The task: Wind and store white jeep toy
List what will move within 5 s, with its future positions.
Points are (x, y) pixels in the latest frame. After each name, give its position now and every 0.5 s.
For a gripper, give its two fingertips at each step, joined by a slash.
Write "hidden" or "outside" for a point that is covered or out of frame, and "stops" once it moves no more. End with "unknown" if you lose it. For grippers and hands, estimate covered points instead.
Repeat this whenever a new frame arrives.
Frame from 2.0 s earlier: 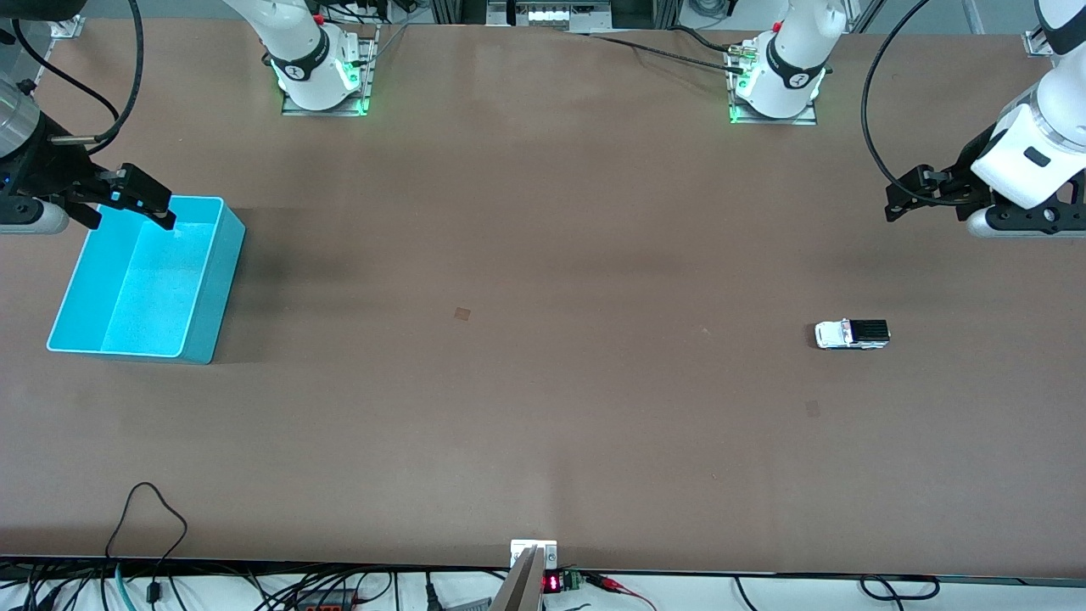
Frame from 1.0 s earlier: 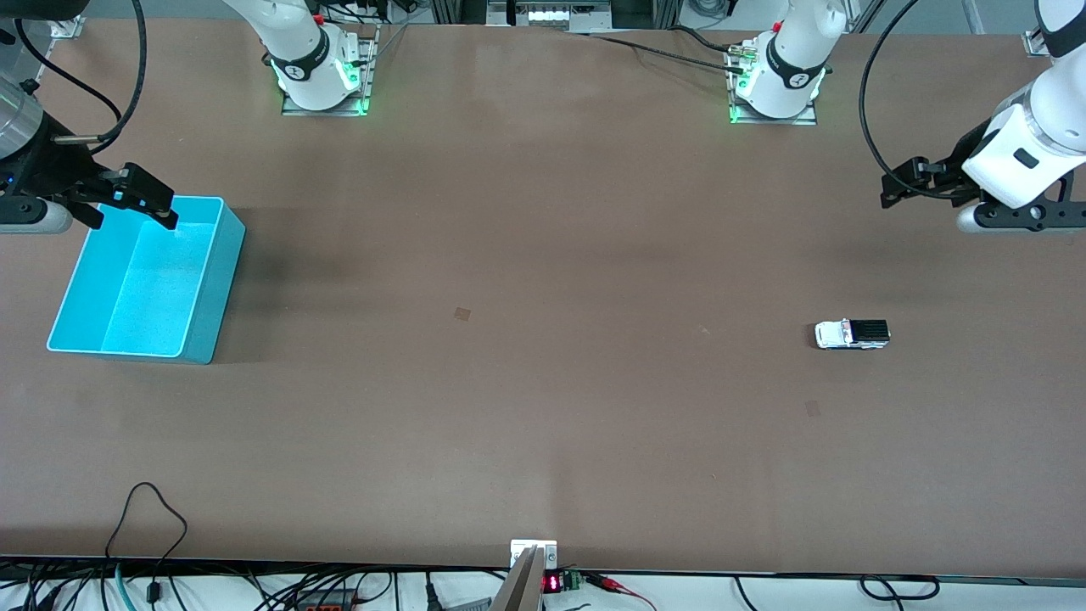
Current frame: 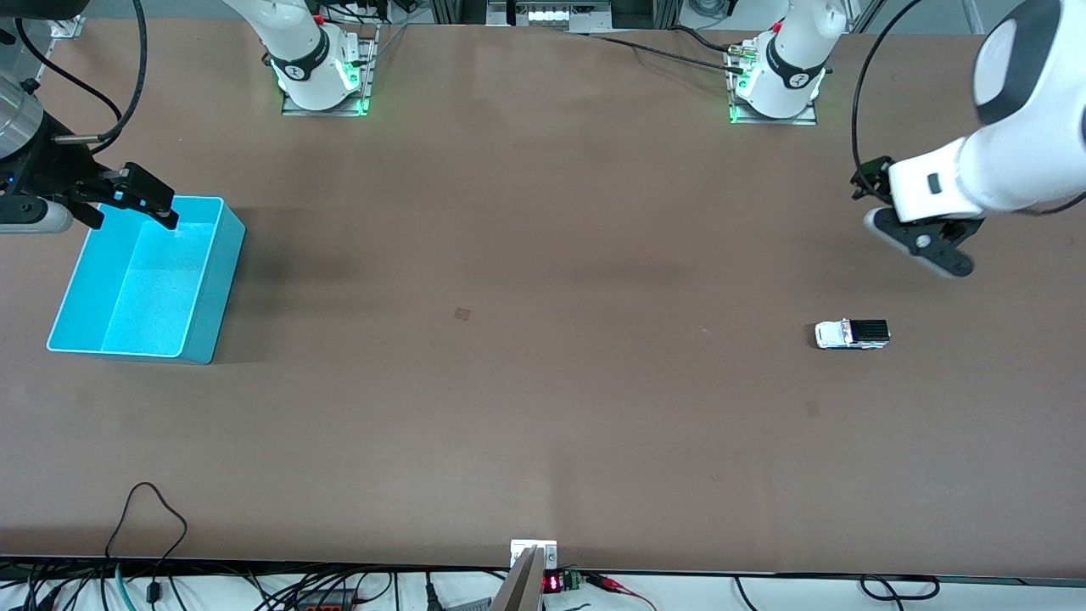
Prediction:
white jeep toy: (852, 334) (852, 334) (852, 334) (852, 334) (852, 334) (851, 334) (860, 333) (894, 333) (930, 331) (949, 329) (915, 327)
robot's left gripper: (860, 193)/(913, 225) (848, 244)/(878, 290) (881, 290)/(892, 337) (873, 304)/(880, 350) (860, 311)/(867, 350) (857, 321)/(860, 342) (860, 320)/(864, 342) (901, 319)/(905, 340) (940, 317)/(943, 338) (961, 316)/(964, 338) (950, 301)/(952, 338)

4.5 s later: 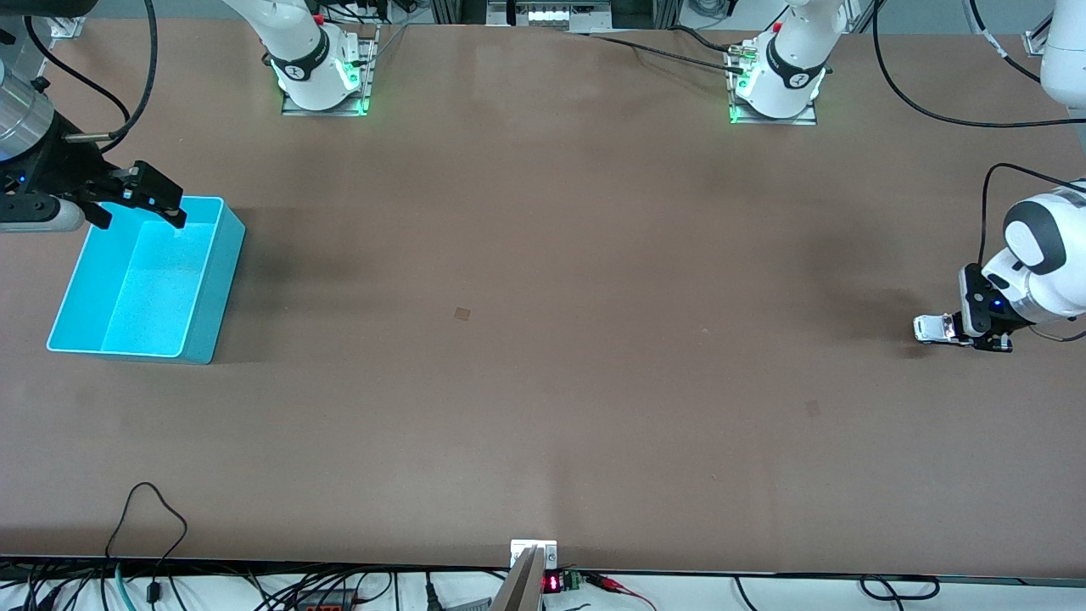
white jeep toy: (950, 329) (916, 327) (881, 324) (815, 321) (709, 318) (602, 315) (492, 312) (400, 308) (351, 306) (340, 305) (339, 305)
robot's left gripper: (960, 316)/(964, 338) (949, 301)/(952, 338) (956, 289)/(960, 337) (928, 268)/(948, 317) (890, 252)/(940, 291) (898, 254)/(967, 268) (921, 228)/(988, 235) (909, 214)/(977, 223) (912, 203)/(980, 212) stops
robot's right gripper: (111, 223)/(179, 222) (111, 223)/(179, 222) (111, 223)/(179, 222) (110, 223)/(179, 222) (110, 223)/(178, 222) (110, 223)/(178, 222) (110, 223)/(178, 222) (109, 223)/(177, 222) (114, 227)/(181, 227) (141, 245)/(202, 225) (201, 293)/(238, 250)

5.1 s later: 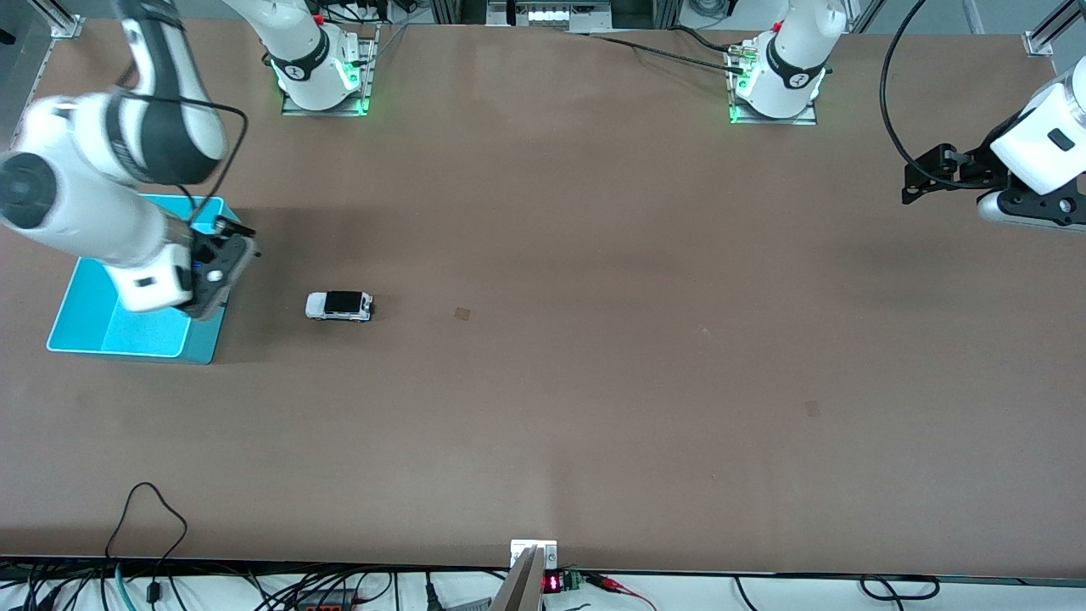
white jeep toy: (339, 305) (339, 305) (339, 305) (339, 305) (338, 312) (310, 327) (241, 329) (171, 313) (137, 287) (145, 261) (162, 262)
robot's right gripper: (224, 301)/(255, 256) (307, 314)/(320, 269) (322, 329)/(331, 286) (328, 327)/(337, 286) (335, 323)/(338, 301) (308, 337)/(314, 315) (217, 338)/(234, 315) (143, 315)/(169, 298) (111, 280)/(138, 273) (128, 262)/(153, 261) (148, 264)/(171, 263)

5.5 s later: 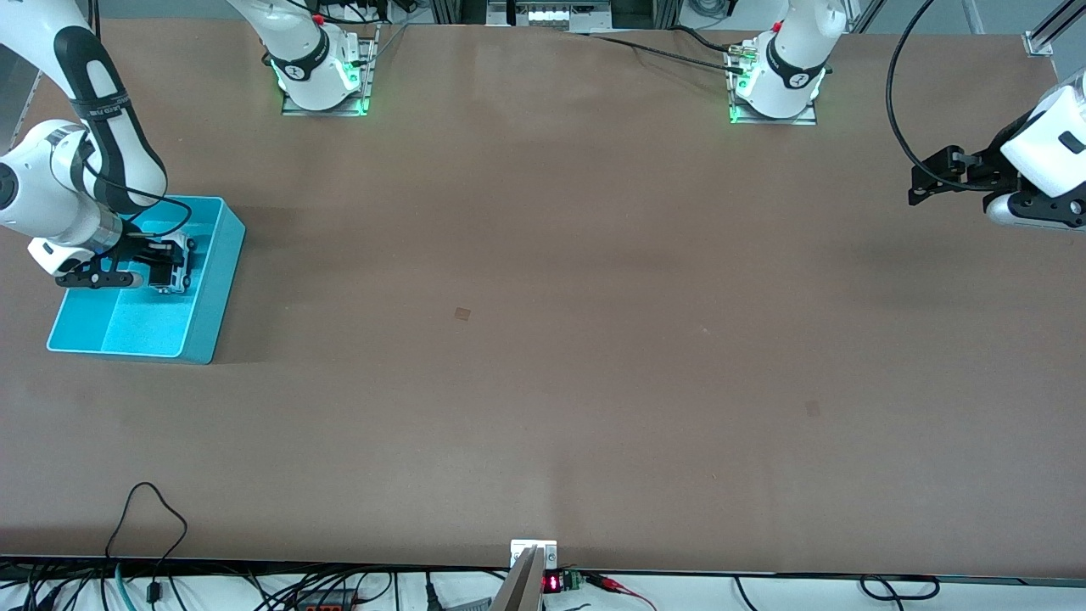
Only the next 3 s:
robot's right gripper: (156, 262)/(179, 262) (146, 265)/(189, 266) (113, 268)/(164, 265) (103, 267)/(162, 257) (118, 239)/(183, 233) (108, 218)/(175, 210) (93, 196)/(163, 187)

